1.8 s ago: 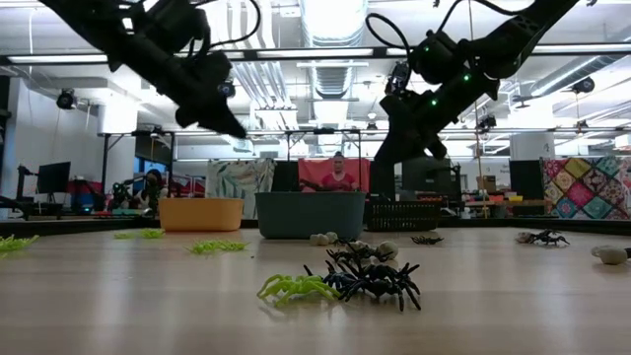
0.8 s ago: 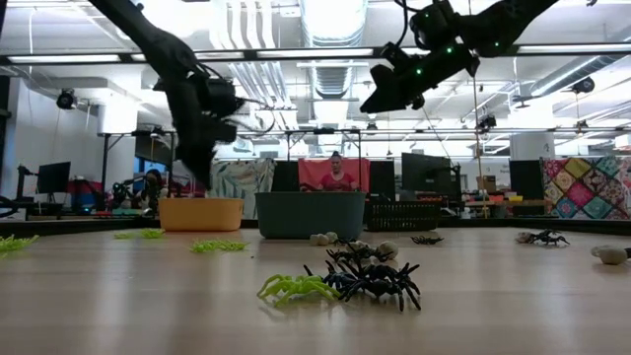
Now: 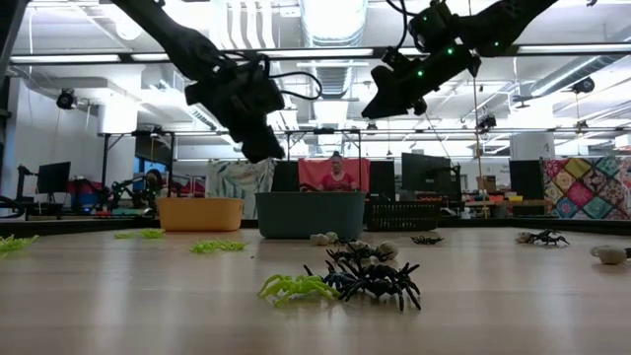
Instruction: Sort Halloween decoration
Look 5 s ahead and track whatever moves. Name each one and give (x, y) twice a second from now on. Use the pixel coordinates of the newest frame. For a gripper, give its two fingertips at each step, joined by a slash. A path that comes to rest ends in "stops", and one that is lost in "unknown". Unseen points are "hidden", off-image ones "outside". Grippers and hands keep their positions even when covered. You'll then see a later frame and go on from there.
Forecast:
black toy spider: (426, 240) (426, 240) (426, 240) (426, 240) (426, 240) (426, 240) (426, 240) (424, 236) (418, 225) (413, 215) hidden
robot's left gripper: (281, 155)/(280, 155) (282, 164)/(280, 159) (282, 135)/(280, 130) (275, 95)/(273, 90) (257, 76)/(255, 70) (262, 63)/(261, 57) (264, 68)/(263, 62) stops
robot's right gripper: (364, 114)/(369, 116) (362, 112)/(367, 115) (352, 100)/(355, 105) (365, 101)/(366, 109) (419, 117)/(423, 126) (445, 187)/(448, 189) (424, 211)/(428, 213) (421, 241)/(422, 238) (419, 245)/(419, 244) (411, 211)/(411, 211) (363, 86)/(363, 86)

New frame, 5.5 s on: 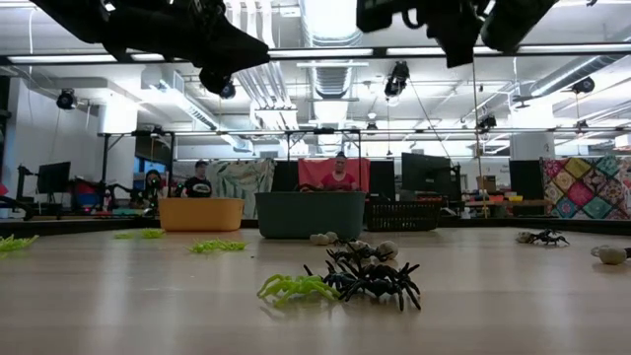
black toy spider: hidden hidden hidden (288, 114) (250, 148) (234, 159) (223, 172) (220, 181) hidden hidden hidden
robot's left gripper: (269, 58)/(268, 51) (261, 71)/(260, 65) (227, 100)/(230, 99) (225, 94)/(228, 93) (224, 94)/(227, 93) (212, 80)/(215, 78) (200, 59)/(203, 56) (205, 66)/(208, 64) (197, 97)/(200, 94) (192, 138)/(194, 135) (162, 172)/(161, 166)
robot's right gripper: outside outside (324, 66)/(324, 66) (283, 114)/(283, 114) (251, 145)/(251, 145) (232, 145)/(232, 145) (224, 159)/(224, 159) (219, 168)/(224, 169) (238, 138)/(242, 140) (285, 102)/(285, 106) (330, 75)/(329, 81)

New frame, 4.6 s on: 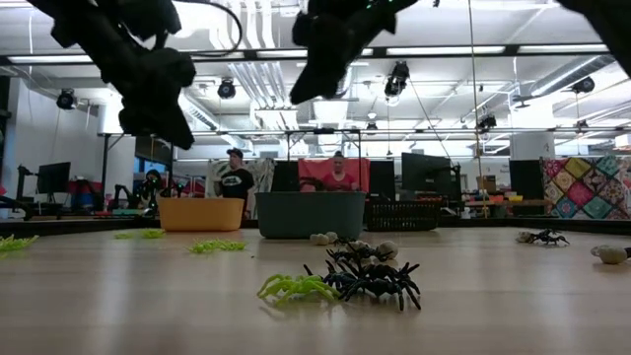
green toy spider: (211, 245) (211, 245) (211, 245) (211, 245) (211, 245) (207, 241) (198, 227) hidden hidden hidden hidden
robot's left gripper: (188, 149)/(190, 145) (166, 175)/(164, 170) (194, 201)/(188, 202) (203, 241)/(190, 250) (202, 249)/(193, 255) (197, 253)/(196, 253) (192, 218)/(192, 218) (243, 140)/(243, 140) (291, 149)/(291, 149) (301, 190)/(301, 190) (296, 199)/(296, 199)
robot's right gripper: (295, 95)/(295, 100) (337, 71)/(336, 77) (362, 63)/(358, 70) (372, 69)/(368, 76) (367, 73)/(363, 80) (372, 85)/(368, 92) (372, 85)/(368, 92) (371, 88)/(366, 94) (371, 105)/(368, 108) (368, 113)/(366, 115) (365, 112)/(364, 115)

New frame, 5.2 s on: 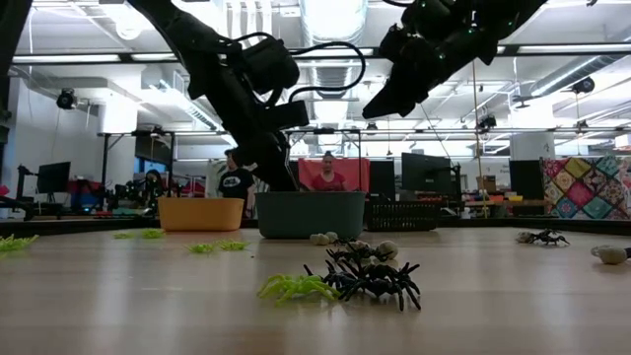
robot's left gripper: (296, 199)/(296, 199) (297, 199)/(297, 199) (295, 188)/(294, 189) (288, 147)/(287, 147) (266, 131)/(265, 131) (251, 133)/(250, 133) (248, 130)/(247, 130) (249, 125)/(250, 125) stops
robot's right gripper: (365, 112)/(364, 115) (365, 112)/(364, 115) (365, 111)/(364, 115) (364, 109)/(362, 112) (364, 125)/(364, 128) (361, 131)/(362, 136) (361, 131)/(363, 137) (406, 151)/(411, 157) (466, 165)/(464, 170) (495, 175)/(490, 178) (529, 205)/(523, 205)

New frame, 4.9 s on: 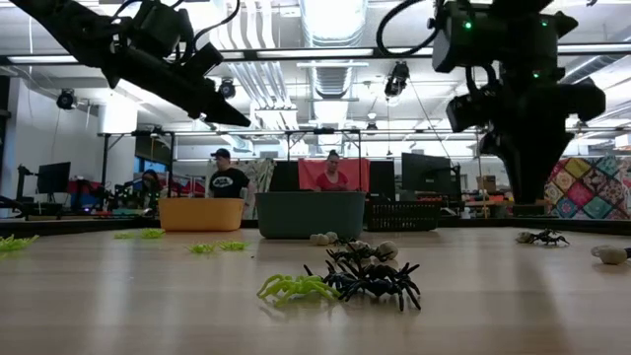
small toy skull: (525, 238) (525, 238) (521, 237) (507, 232) hidden hidden hidden hidden hidden hidden hidden
black toy spider: (550, 239) (550, 239) (567, 241) stops
black toy spider: (544, 236) (544, 236) (534, 235) (515, 232) (511, 233) (511, 237) stops
robot's left gripper: (248, 124)/(249, 124) (248, 124)/(249, 124) (248, 124)/(249, 124) (248, 124)/(249, 124) (248, 124)/(249, 124) (248, 124)/(249, 124) (249, 123)/(250, 123) (249, 123)/(250, 123) (247, 126)/(248, 126) (236, 146)/(237, 145) (199, 162)/(201, 160)
robot's right gripper: (528, 201)/(523, 202) (524, 222)/(518, 221) (527, 246)/(521, 243) (516, 238)/(516, 238) (489, 228)/(488, 228) (445, 213)/(445, 213) (385, 166)/(385, 166) (401, 197)/(402, 197) (403, 206)/(405, 205) (396, 190)/(398, 190) (377, 159)/(378, 160)

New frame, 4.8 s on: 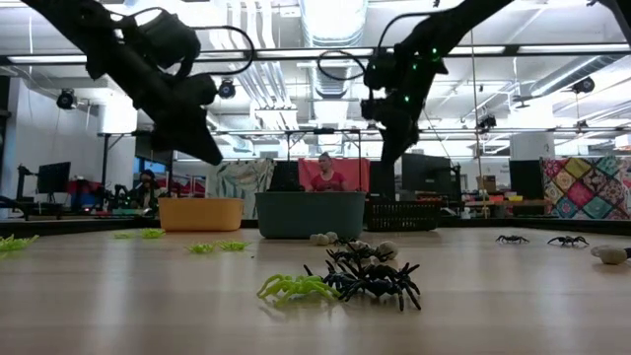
robot's left gripper: (217, 163)/(219, 161) (143, 183)/(146, 181) (124, 197)/(128, 196) (120, 222)/(125, 224) (118, 239)/(123, 242) (121, 232)/(122, 232) (171, 177)/(171, 177) (267, 103)/(267, 103) (312, 161)/(312, 161) (323, 174)/(325, 172) (321, 146)/(323, 143)
robot's right gripper: (383, 167)/(385, 167) (368, 155)/(369, 155) (365, 153)/(366, 154) (364, 152)/(365, 154) (364, 153)/(365, 154) (364, 152)/(364, 153) (369, 152)/(369, 154) (375, 129)/(374, 131) (389, 121)/(388, 124) (393, 127)/(393, 129) (395, 122)/(397, 128)

